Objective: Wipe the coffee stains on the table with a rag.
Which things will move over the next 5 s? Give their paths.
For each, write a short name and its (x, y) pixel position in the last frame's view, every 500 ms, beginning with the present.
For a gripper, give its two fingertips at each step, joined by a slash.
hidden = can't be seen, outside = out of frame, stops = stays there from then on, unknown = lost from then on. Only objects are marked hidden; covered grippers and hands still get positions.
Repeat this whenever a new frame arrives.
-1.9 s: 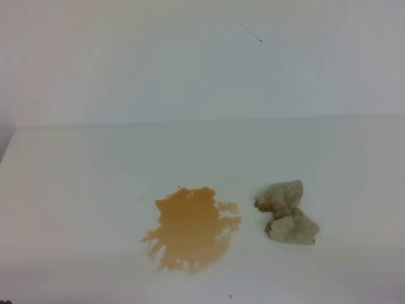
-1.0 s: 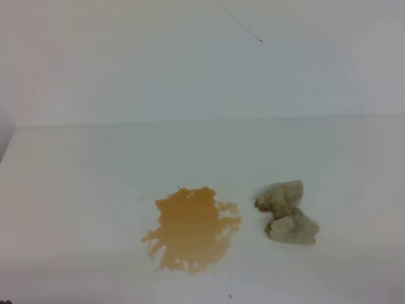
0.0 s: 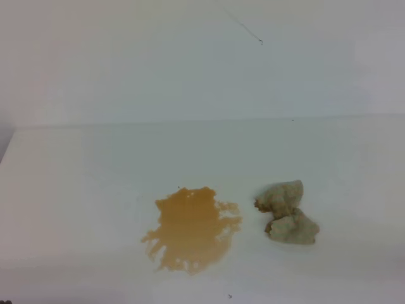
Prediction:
crumpled greenish-beige rag: (287, 213) (287, 213) (287, 213) (287, 213) (287, 213) (287, 213) (283, 210) (276, 205) (270, 200) (243, 198) (216, 211)
robot's right gripper: outside outside outside outside outside (352, 170)/(360, 166) (279, 194)/(310, 176) (267, 201)/(294, 186) (263, 177)/(263, 177) (229, 176)/(229, 176) (194, 191)/(194, 191)

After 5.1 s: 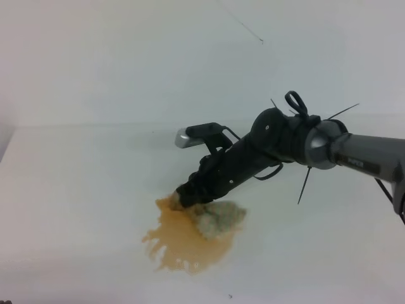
crumpled greenish-beige rag: (210, 214) (195, 214) (152, 217) (162, 230) (161, 236) (161, 232) (166, 214) (191, 194) (203, 193) (218, 203) (216, 206)
robot's right gripper: (187, 192)/(187, 192) (167, 190)/(167, 190) (141, 190)/(141, 190) (142, 208)/(162, 195) (144, 221)/(170, 192) (158, 253)/(176, 233) (184, 230)/(190, 223) (214, 204)/(220, 199) (225, 170)/(231, 165) (240, 206)/(246, 201) (191, 249)/(196, 242)

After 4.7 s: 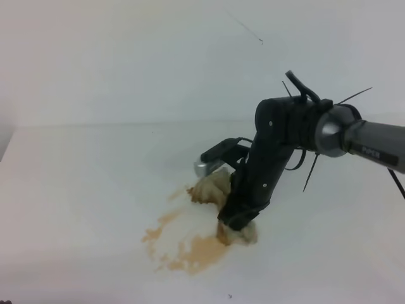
crumpled greenish-beige rag: (225, 206) (210, 206) (194, 205) (185, 203) (201, 196) (217, 189) (217, 189) (217, 189) (238, 176) (270, 184) (294, 215)
robot's right gripper: (230, 227)/(235, 222) (166, 251)/(172, 243) (150, 235)/(156, 227) (186, 204)/(191, 198) (224, 156)/(230, 150) (266, 153)/(274, 147) (214, 176)/(231, 162) (211, 198)/(224, 187) (233, 187)/(233, 186) (284, 164)/(286, 163) (293, 179)/(313, 166)

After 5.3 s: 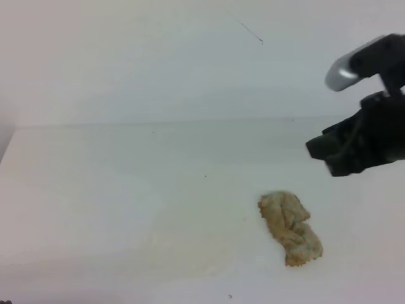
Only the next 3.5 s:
robot's right gripper: (315, 138)/(339, 121) outside outside outside outside outside stops

